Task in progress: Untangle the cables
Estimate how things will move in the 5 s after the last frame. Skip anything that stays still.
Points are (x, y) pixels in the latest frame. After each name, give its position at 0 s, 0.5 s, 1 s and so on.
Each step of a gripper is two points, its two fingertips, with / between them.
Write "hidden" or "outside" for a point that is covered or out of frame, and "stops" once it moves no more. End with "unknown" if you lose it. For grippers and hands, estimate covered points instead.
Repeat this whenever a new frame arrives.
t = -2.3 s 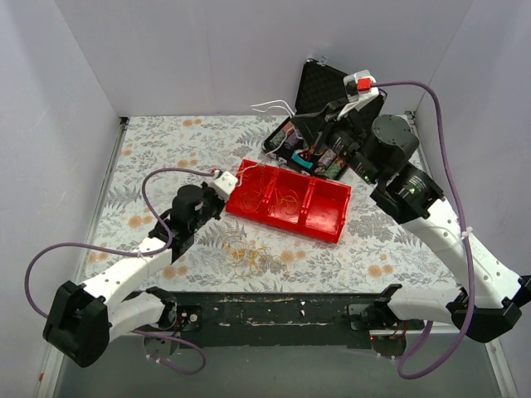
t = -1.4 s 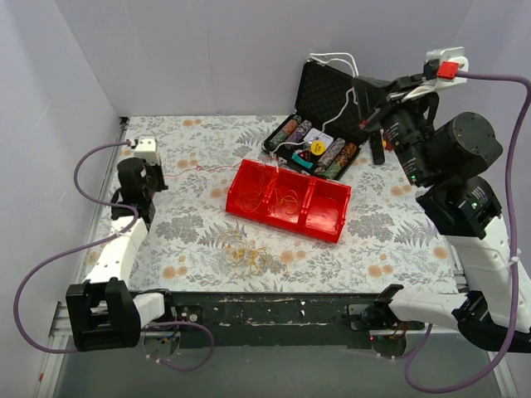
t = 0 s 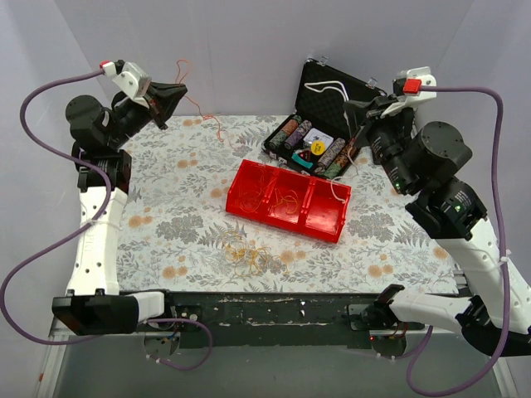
white cable: (342, 133) (320, 154) (325, 162) (324, 172) (326, 173) (327, 174) (328, 186) (327, 202) (326, 211) stops
thin red-orange cable: (203, 108) (226, 127) (237, 140) (241, 147) (245, 158) (249, 169) (251, 175) (252, 184) (252, 190) stops
robot's left gripper: (186, 86)/(187, 87) (214, 93)/(215, 94) (223, 106)/(224, 107) (230, 117)/(231, 118) (235, 135)/(236, 136) (242, 145)/(243, 146) (249, 161)/(250, 162) (250, 179)/(251, 180) (244, 177)/(256, 194) (242, 145)/(261, 168) (239, 145)/(260, 169)
robot's right gripper: (347, 101)/(347, 101) (333, 133)/(333, 133) (333, 141)/(333, 141) (335, 156)/(335, 156) (342, 138)/(342, 138) (341, 142)/(341, 142) (336, 165)/(336, 165) (336, 183)/(336, 183) (330, 203)/(330, 203) (328, 212)/(328, 212) (324, 201)/(324, 201)

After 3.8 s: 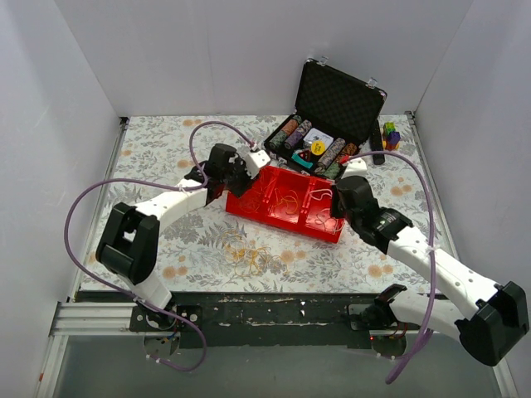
robot's left gripper: (248, 182)/(252, 187) (244, 160)/(260, 181) (239, 142)/(260, 167) (241, 157)/(259, 183) (236, 185)/(252, 209) (209, 167)/(230, 180) (197, 175)/(217, 185) (202, 192)/(217, 207) (200, 192)/(214, 209) (199, 194)/(213, 213) (200, 196)/(213, 215)
robot's right gripper: (334, 199)/(334, 199) (329, 209)/(329, 209) (325, 204)/(325, 204) (324, 204)/(325, 204) (314, 181)/(331, 180) (290, 194)/(306, 186) (255, 253)/(264, 239) (249, 260)/(257, 248) (254, 247)/(254, 247) (257, 219)/(258, 218) (246, 254)/(263, 241)

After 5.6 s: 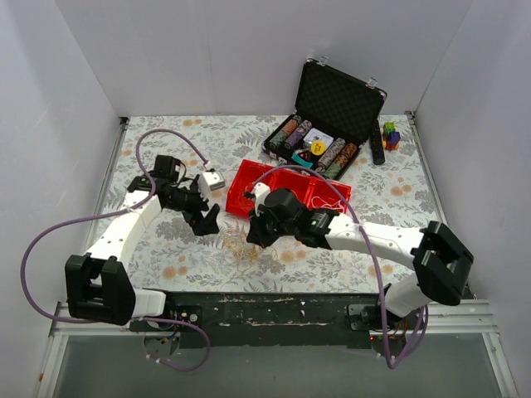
yellow cable: (247, 250) (247, 237) (245, 221) (248, 208) (253, 195) (258, 182) (267, 163) (300, 133) (339, 115) (292, 148) (288, 169)
yellow cable: (250, 255) (249, 247) (248, 242) (250, 235) (254, 228) (258, 220) (260, 212) (258, 233) (253, 238) stops
white cable: (236, 245) (238, 243) (239, 242) (242, 241) (245, 240) (248, 239) (246, 242) (237, 248) (224, 244) (221, 240) (221, 240)
white cable: (256, 256) (252, 250) (249, 247) (250, 244) (251, 241) (252, 240) (249, 243) (244, 248) (235, 244) (232, 240) (232, 240)
robot's left gripper: (209, 210)/(219, 231) (216, 221)/(224, 242) (220, 226)/(225, 251) (219, 231)/(224, 256) (229, 215)/(239, 237) (246, 241)/(252, 259) (245, 244)/(245, 245) (222, 248)/(223, 249) (207, 236)/(208, 237) (213, 228)/(214, 229) (215, 230)/(216, 231)
robot's right gripper: (247, 239)/(247, 239) (249, 220)/(249, 220) (253, 195)/(253, 195) (258, 176)/(258, 176) (264, 159)/(264, 159) (266, 151)/(266, 151) (275, 143)/(275, 143) (312, 104)/(312, 104) (356, 84)/(356, 84) (300, 135)/(300, 135) (292, 161)/(292, 161)

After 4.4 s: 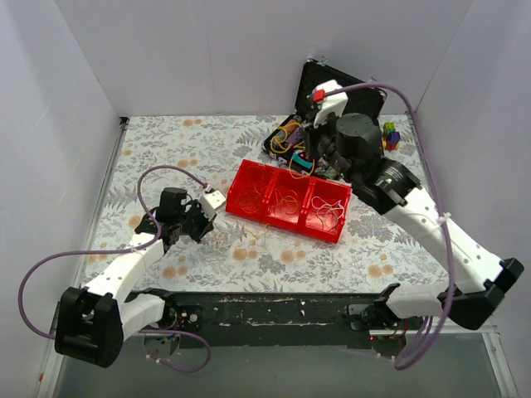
yellow cable: (292, 145) (288, 166) (285, 187) (285, 199) hidden hidden hidden hidden hidden hidden (285, 199)
yellow cable: (256, 237) (256, 238) (256, 238) (256, 239) (256, 239) (256, 239) (256, 239) (260, 210) (291, 182) (324, 155) (342, 131)
white cable: (232, 240) (232, 240) (232, 240) (231, 240) (231, 240) (231, 240) (231, 240) (239, 233) (250, 236) (262, 238) (270, 240)
robot's left gripper: (213, 227)/(213, 228) (215, 230)/(216, 231) (216, 228)/(217, 229) (217, 226)/(218, 226) (217, 225)/(218, 226) (216, 228)/(216, 229) (215, 229)/(216, 230) (215, 228)/(216, 229) (206, 240)/(206, 242) (197, 243)/(198, 244) (194, 242)/(195, 243)
robot's right gripper: (301, 127)/(301, 127) (293, 155)/(293, 155) (290, 171)/(290, 171) (280, 183)/(298, 178) (258, 218)/(270, 202) (259, 238)/(273, 225) (261, 237)/(270, 232) (265, 219)/(265, 219) (320, 132)/(320, 132) (359, 110)/(359, 110) (369, 100)/(369, 100)

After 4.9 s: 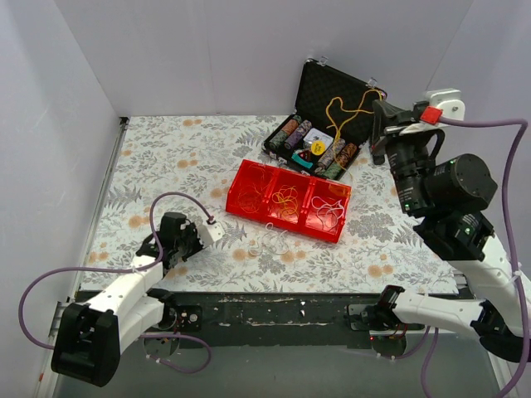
yellow cable: (345, 129) (322, 150) (299, 172) (286, 189) (285, 193) stops
white cable: (215, 247) (216, 243) (217, 239) (217, 232) (225, 222) (238, 206) (282, 198) (322, 194) (331, 197) (330, 206) (327, 212)
robot's left gripper: (194, 242)/(195, 243) (210, 212)/(211, 213) (216, 215)/(217, 216) (215, 209)/(216, 210) (217, 195)/(218, 197) (227, 192)/(228, 194) (287, 185)/(287, 187) (327, 177)/(327, 178) (344, 165)/(345, 166) (315, 190)/(316, 193) (322, 177)/(333, 199)
robot's right gripper: (374, 99)/(374, 99) (311, 133)/(311, 133) (308, 149)/(308, 149) (302, 170)/(302, 170) (284, 195)/(304, 188) (293, 158)/(315, 152) (347, 136)/(370, 136) (357, 142)/(381, 142) (359, 145)/(383, 145) (364, 147)/(388, 147) (363, 147)/(387, 148)

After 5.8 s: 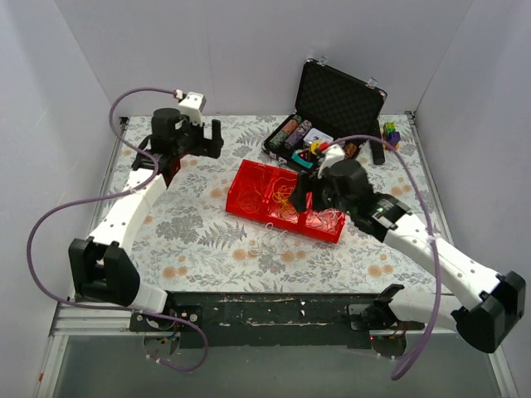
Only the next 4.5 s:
white cable: (270, 240) (269, 241) (269, 238) (282, 219) (315, 201) (337, 183) (327, 194) (324, 206) (325, 211) (325, 214)
robot's left gripper: (197, 135)/(225, 142) (189, 166)/(216, 173) (188, 172)/(215, 181) (191, 173)/(217, 183) (193, 172)/(219, 182) (194, 173)/(219, 182) (194, 173)/(219, 182) (195, 174)/(220, 182) (196, 170)/(221, 178) (196, 168)/(222, 176)
robot's right gripper: (289, 197)/(311, 191) (268, 247)/(284, 241) (274, 240)/(274, 240) (286, 197)/(286, 197) (334, 161)/(334, 161) (341, 157)/(341, 157) (346, 161)/(346, 161) (333, 208)/(333, 208) (317, 194)/(342, 193) (322, 188)/(347, 186)

